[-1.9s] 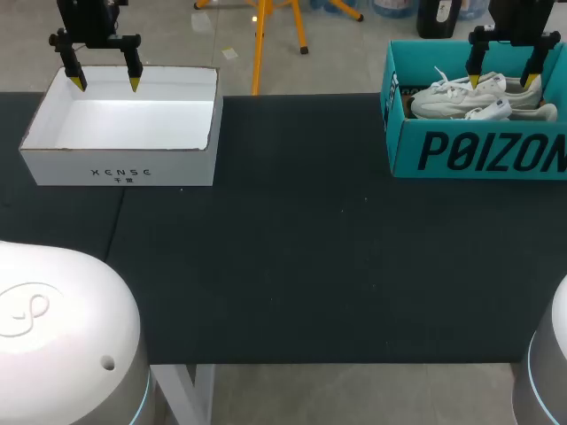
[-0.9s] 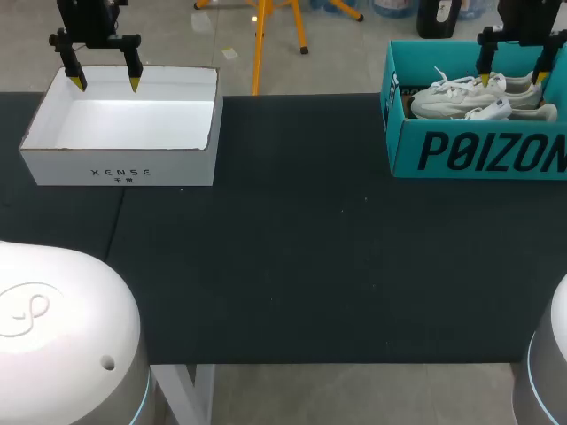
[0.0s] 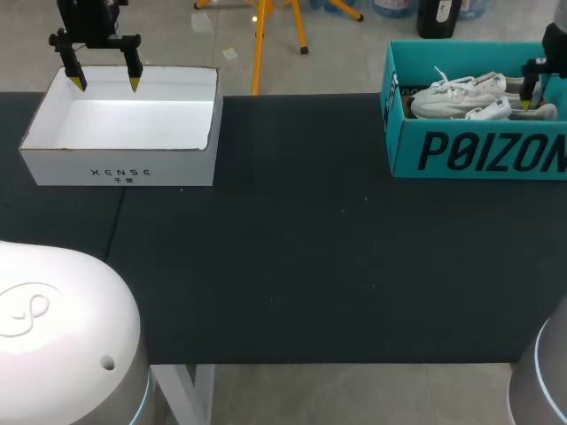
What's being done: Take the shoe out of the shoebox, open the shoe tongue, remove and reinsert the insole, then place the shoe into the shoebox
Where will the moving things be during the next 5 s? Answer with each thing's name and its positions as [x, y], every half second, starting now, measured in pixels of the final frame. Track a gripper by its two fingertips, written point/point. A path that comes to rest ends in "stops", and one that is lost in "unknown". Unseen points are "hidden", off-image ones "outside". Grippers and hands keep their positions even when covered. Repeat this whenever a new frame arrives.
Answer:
white sneaker: [485, 127] [485, 127] [487, 123] [489, 120] [493, 87] [501, 68] [439, 124] [372, 190] [328, 232] [320, 231] [319, 229]
blue insole: hidden hidden hidden hidden hidden hidden hidden [365, 202] [330, 234] [321, 234] [320, 232]
robot's right gripper: [526, 109]/outside [527, 117]/outside [538, 125]/[558, 124] [551, 113]/[556, 113] [564, 67]/outside outside [518, 108]/[524, 109] [452, 177]/[458, 178] [405, 217]/[410, 218] [390, 222]/[395, 223] [381, 213]/[407, 218]

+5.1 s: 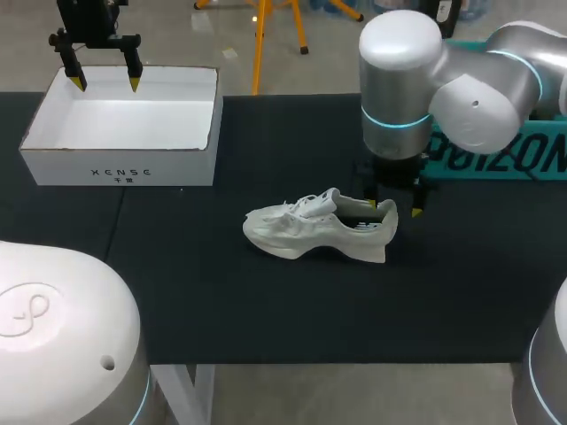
robot's right gripper: [376, 205]/[410, 211] [383, 203]/[429, 198] [394, 214]/[430, 194] [422, 227]/[437, 196] [434, 237]/[426, 199] [429, 248]/[420, 213] [426, 262]/[423, 224] [420, 244]/[418, 208] [402, 243]/[398, 209] [379, 251]/[376, 217] [370, 253]/[367, 223]

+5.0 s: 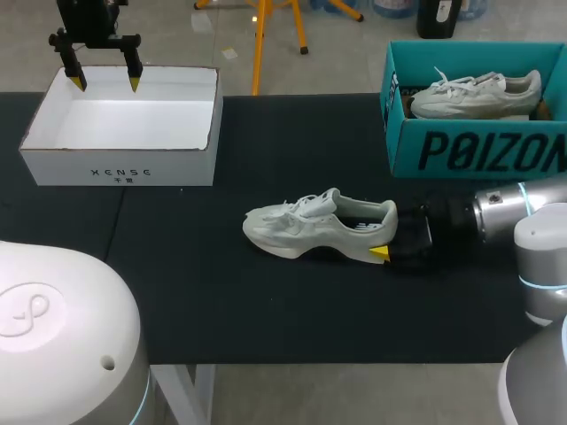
robot's left gripper: [87, 89]/[132, 89] [98, 84]/[142, 84] [199, 108]/[243, 108] [249, 136]/[296, 140] [265, 157]/[312, 163] [289, 189]/[335, 196] [296, 204]/[340, 213] [303, 208]/[317, 211] [292, 199]/[293, 199] [273, 215]/[278, 214] [282, 176]/[319, 178]

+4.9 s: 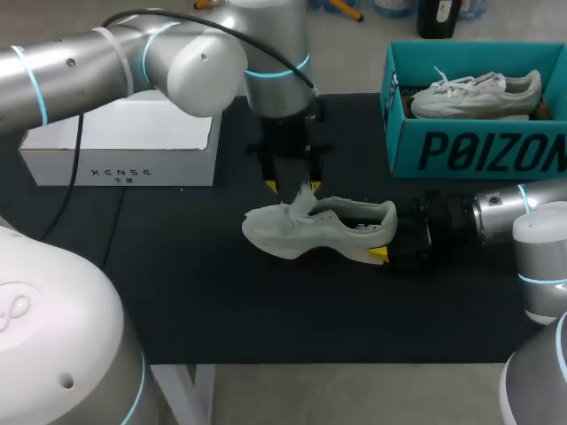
robot's left gripper: [280, 188]/[311, 188] [292, 153]/[333, 170] [305, 146]/[329, 178] [334, 162]/[337, 187] [344, 197]/[344, 198] [344, 218]/[344, 218] [340, 234]/[340, 234] [340, 229]/[339, 240] [342, 235]/[341, 242] [341, 233]/[341, 233] [347, 216]/[347, 216]

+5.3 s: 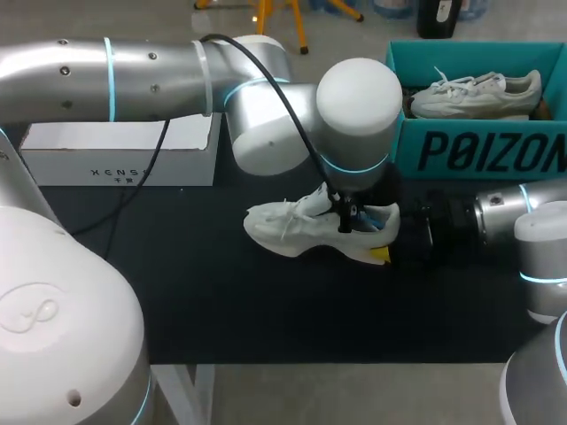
blue insole: [322, 226] [323, 221] [330, 220] [347, 217] [387, 159] [427, 102] [407, 98] [368, 89] [321, 78] [316, 75] [300, 72]
robot's left gripper: [345, 210]/[345, 210] [341, 204]/[341, 204] [357, 207]/[357, 207] [390, 198]/[390, 198] [405, 168]/[405, 168] [430, 90]/[430, 90] [408, 82]/[408, 82] [368, 59]/[368, 59] [306, 46]/[306, 46] [298, 36]/[298, 36] [287, 37]/[287, 37]

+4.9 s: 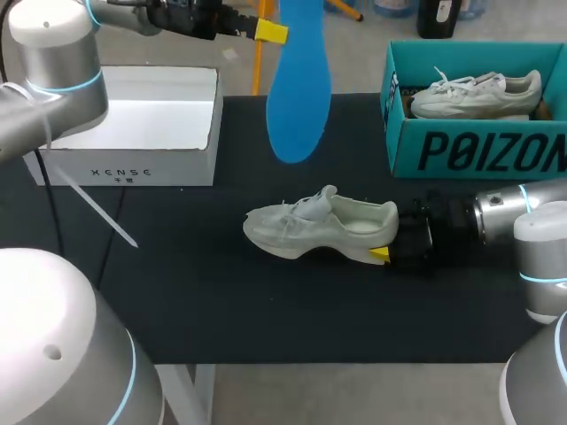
robot's right gripper: [370, 254]/[368, 224] [379, 252]/[377, 219] [405, 239]/[401, 204] [406, 224]/[402, 187] [407, 217]/[398, 179] [406, 219]/[398, 181] [405, 218]/[397, 181] [377, 210]/[372, 173] [362, 224]/[359, 189] [357, 223]/[356, 206] [361, 205]/[360, 203]

